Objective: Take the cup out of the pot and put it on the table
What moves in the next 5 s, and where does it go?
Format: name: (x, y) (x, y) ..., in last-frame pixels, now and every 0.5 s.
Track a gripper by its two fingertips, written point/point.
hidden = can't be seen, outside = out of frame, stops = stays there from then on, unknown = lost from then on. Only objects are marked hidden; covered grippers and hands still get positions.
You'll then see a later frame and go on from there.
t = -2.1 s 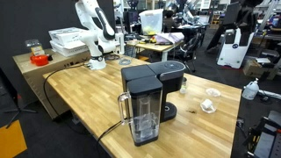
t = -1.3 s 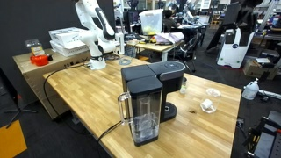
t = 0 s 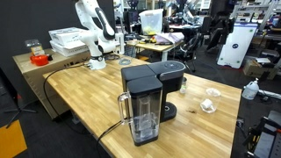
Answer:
gripper: (221, 44)/(207, 45) (219, 43)/(205, 45) (204, 46)/(190, 47) (200, 47)/(186, 48) (200, 47)/(186, 49) (197, 46)/(183, 48) (192, 52)/(179, 54) (191, 52)/(179, 53) (189, 53)/(177, 54) (183, 62)/(172, 62) (183, 61)/(171, 62)

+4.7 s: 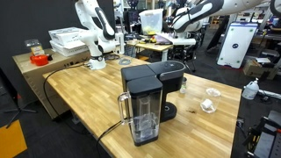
gripper: (183, 61)/(171, 62) (183, 62)/(171, 62) (186, 68)/(174, 69) (187, 75)/(176, 76) (186, 76)/(175, 76) (187, 76)/(176, 76) (184, 76)/(173, 76) stops

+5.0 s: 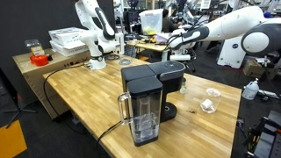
gripper: (182, 75)/(171, 75) (182, 73)/(171, 73) (182, 75)/(172, 75) (184, 75)/(173, 75) (186, 76)/(174, 76) (186, 76)/(175, 76) stops

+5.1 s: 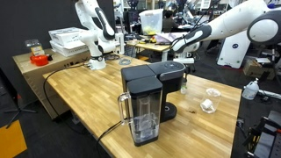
white and red coffee pod cup: hidden hidden hidden hidden hidden hidden hidden hidden hidden (187, 87) (191, 92)
gripper: (186, 78)/(175, 78) (185, 78)/(174, 79) (183, 80)/(172, 80) (184, 80)/(173, 81) (182, 82)/(176, 82) (181, 81)/(176, 81) (178, 77)/(173, 78) (179, 80)/(173, 80) (184, 78)/(178, 79) (191, 86)/(184, 87) (195, 90)/(188, 91)

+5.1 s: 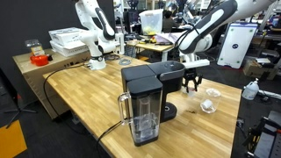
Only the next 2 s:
white and red coffee pod cup: (191, 93) (190, 95) (189, 99) stops
gripper: (196, 91)/(188, 92) (195, 94)/(187, 95) (194, 98)/(187, 98) (195, 93)/(182, 94) (196, 93)/(182, 93)

